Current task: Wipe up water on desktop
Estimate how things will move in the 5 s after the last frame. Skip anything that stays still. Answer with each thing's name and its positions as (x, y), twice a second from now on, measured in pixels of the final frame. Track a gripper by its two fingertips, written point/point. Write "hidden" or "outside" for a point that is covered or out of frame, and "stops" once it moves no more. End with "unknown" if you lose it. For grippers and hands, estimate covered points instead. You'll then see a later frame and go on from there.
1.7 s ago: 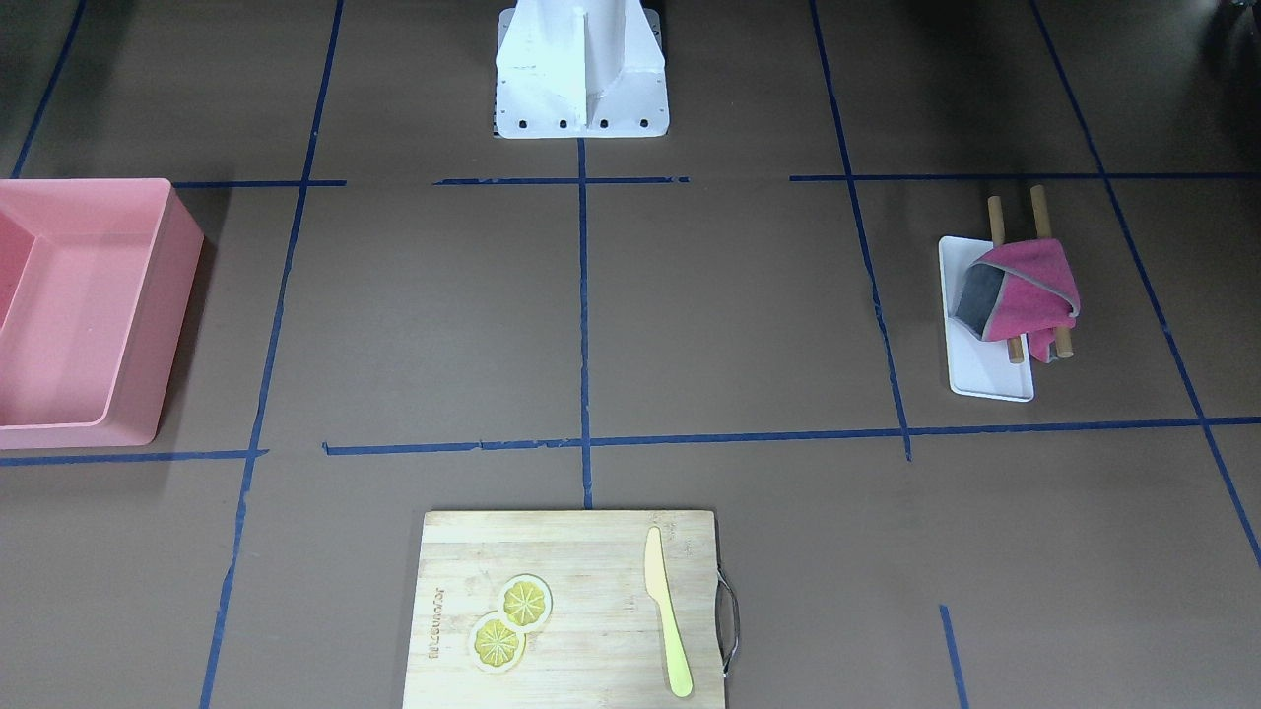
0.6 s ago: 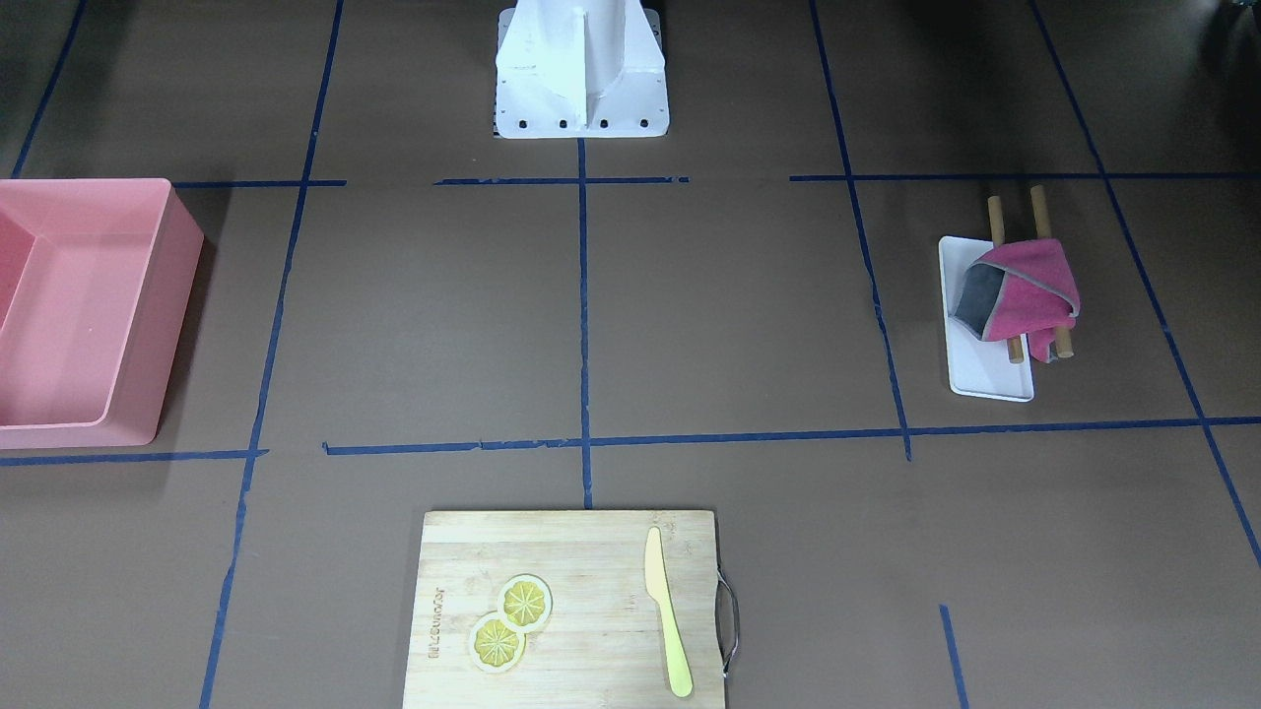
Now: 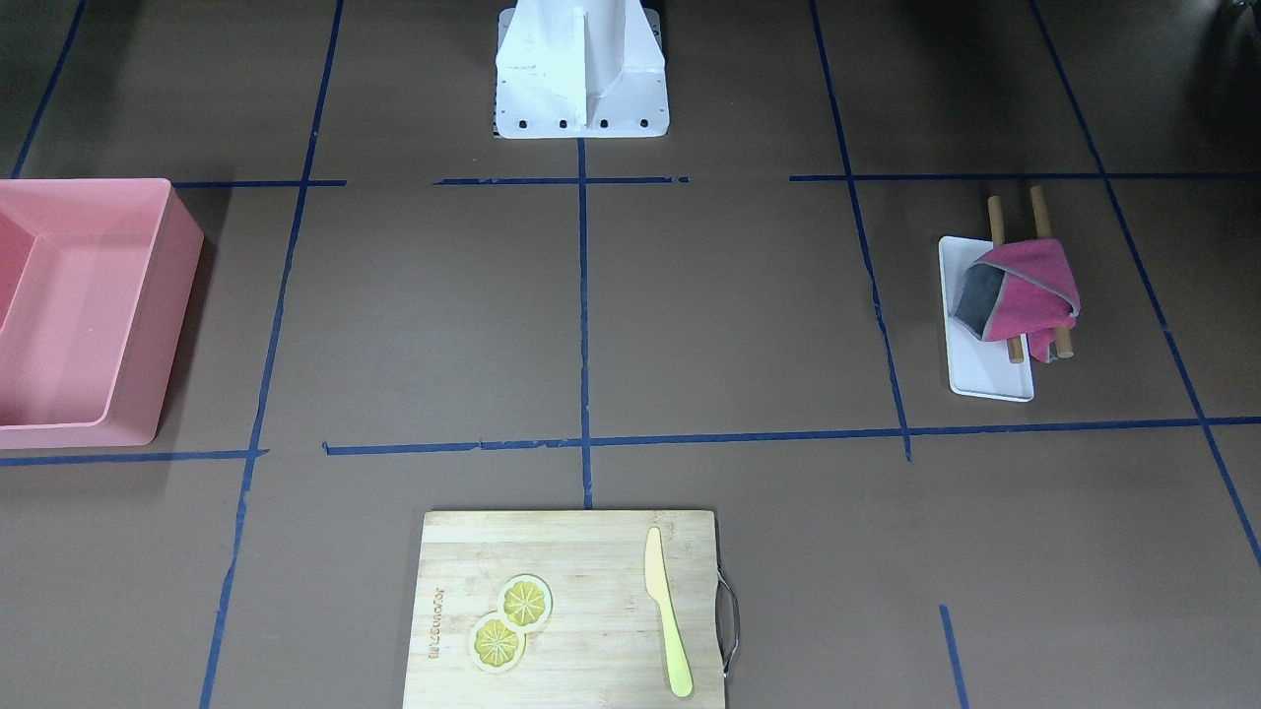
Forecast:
pink and grey cloth: (1021, 295) (1021, 295) (1021, 295) (1021, 295) (1022, 295) (1042, 282) (1062, 268) (1028, 257) (942, 246) (819, 273) (732, 267)
robot's left gripper: outside (1188, 265)/(1126, 251) (1108, 273)/(1049, 265) (1091, 278)/(1037, 271) (1072, 281)/(1043, 278) (1057, 273)/(1056, 273) (1093, 254)/(1091, 254) (1096, 220)/(1094, 220) (990, 214)/(988, 214) (832, 254)/(830, 254) (755, 248)/(753, 248)
robot's right gripper: outside outside outside outside outside outside outside outside (2, 309)/outside (224, 257)/(132, 296) (419, 206)/(344, 264)

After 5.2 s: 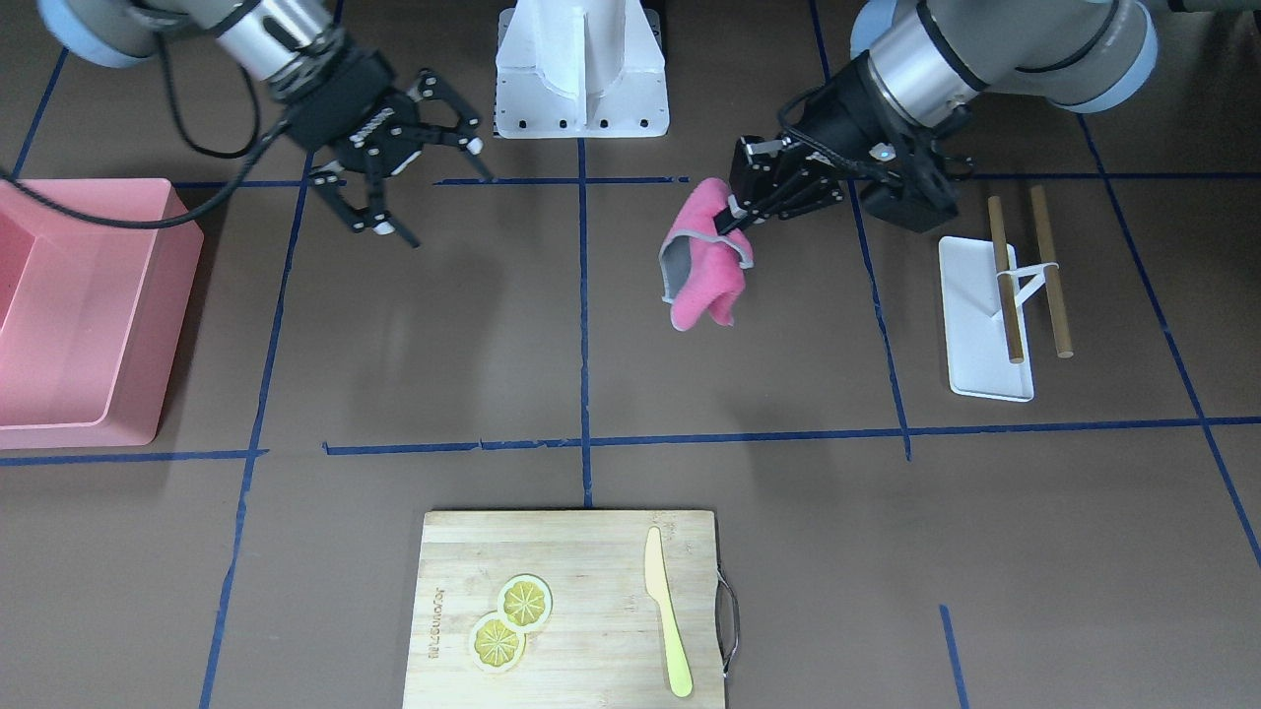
pink and grey cloth: (703, 256) (653, 229) (614, 209) (597, 202) (590, 197) (590, 196) (593, 201) (597, 201) (597, 201) (551, 193) (497, 182)
robot's left gripper: (724, 230)/(722, 230) (653, 197)/(651, 196) (627, 184)/(626, 184) (609, 177)/(608, 177) (603, 176)/(601, 176) (598, 177)/(596, 177) (594, 179)/(592, 179) (600, 176)/(582, 173) (631, 179)/(571, 167) (693, 222)/(630, 216) (812, 241)/(748, 240)
robot's right gripper: (485, 182)/(417, 243) (584, 142)/(525, 202) (597, 135)/(540, 195) (602, 133)/(547, 193) (607, 130)/(553, 188) (608, 137)/(570, 179) (594, 159)/(591, 162) (594, 158)/(591, 161) (592, 157)/(590, 160) (560, 151)/(558, 153) (491, 144)/(488, 145)

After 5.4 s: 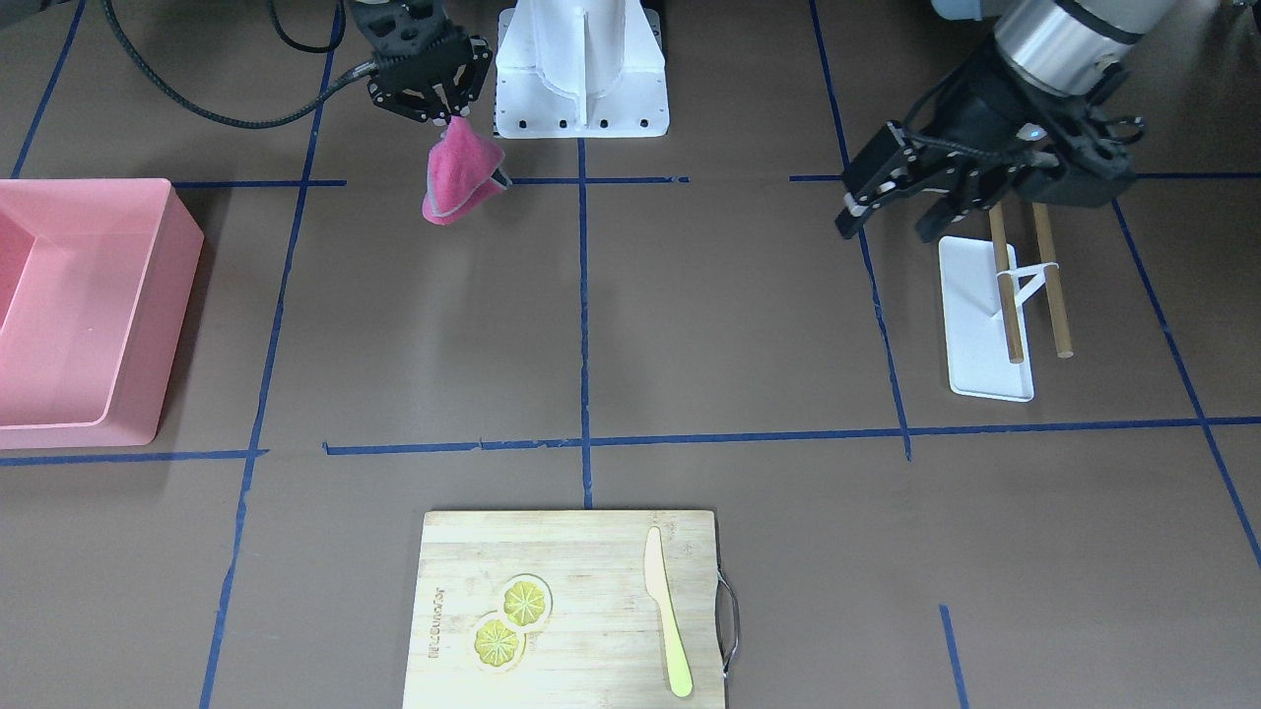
pink and grey cloth: (461, 173) (451, 228) (424, 283) (360, 339) (302, 389) (361, 336) (419, 286) (467, 267) (423, 332) (375, 374) (332, 336)
robot's left gripper: (912, 236)/(839, 232) (1013, 221)/(940, 218) (1035, 214)/(963, 212) (1044, 206)/(973, 205) (1060, 197)/(988, 195) (1173, 205)/(1091, 201) outside/(1206, 225) outside outside stops
robot's right gripper: (464, 136)/(461, 138) (451, 177)/(448, 178) (425, 275)/(422, 275) (346, 355)/(344, 355) (275, 402)/(272, 403) (332, 366)/(330, 366) (441, 289)/(439, 289) (485, 271)/(483, 271) (438, 336)/(436, 336) (382, 397)/(379, 398) (369, 332)/(367, 332)

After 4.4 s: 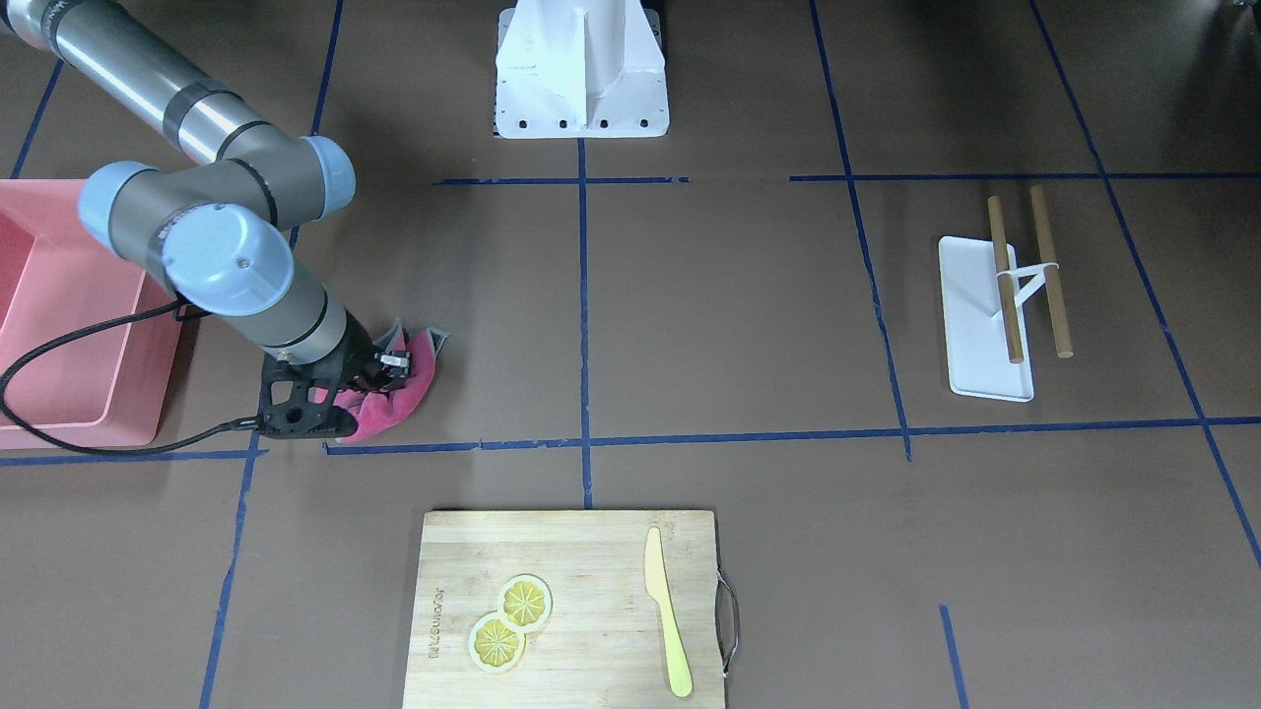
pink and grey cloth: (386, 384) (343, 346) (299, 309) (186, 293) (73, 278) (33, 296) (68, 351) (75, 362) stops
robot's right gripper: (388, 392)/(386, 392) (381, 357)/(378, 357) (276, 271)/(273, 271) (78, 238)/(74, 239) outside outside outside outside outside outside outside

